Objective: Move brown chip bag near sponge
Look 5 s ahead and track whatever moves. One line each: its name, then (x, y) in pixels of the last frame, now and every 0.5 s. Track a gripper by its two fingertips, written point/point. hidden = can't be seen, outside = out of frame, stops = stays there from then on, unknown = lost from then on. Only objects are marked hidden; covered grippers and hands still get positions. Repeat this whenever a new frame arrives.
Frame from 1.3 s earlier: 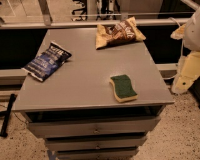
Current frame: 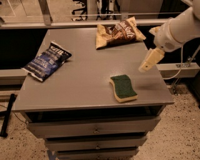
brown chip bag: (119, 34) (119, 34) (119, 34) (119, 34) (119, 34) (119, 34) (119, 34) (118, 32) (118, 30) stops
robot gripper: (141, 70)/(150, 31) (135, 66)/(146, 29) (128, 62)/(142, 28) (122, 58)/(136, 27) (114, 52)/(129, 26) (109, 47)/(124, 26) (111, 46)/(123, 28) (113, 40)/(122, 29) (117, 35)/(121, 30) (117, 33)/(121, 28) (118, 31)/(122, 27)

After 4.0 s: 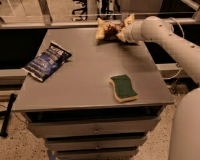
brown chip bag: (118, 30) (118, 30) (117, 30) (117, 31) (117, 37) (116, 47) (115, 54) (116, 59) (116, 62) (116, 64) (116, 64)
robot gripper: (117, 35)/(121, 30) (117, 33)/(121, 28) (118, 31)/(122, 27) (119, 31)/(123, 27) (122, 35)/(125, 30) (120, 44)/(124, 40) (118, 51)/(122, 46) (117, 58)/(122, 49) (114, 66)/(122, 48) (114, 72)/(128, 44) (128, 72)/(147, 40)

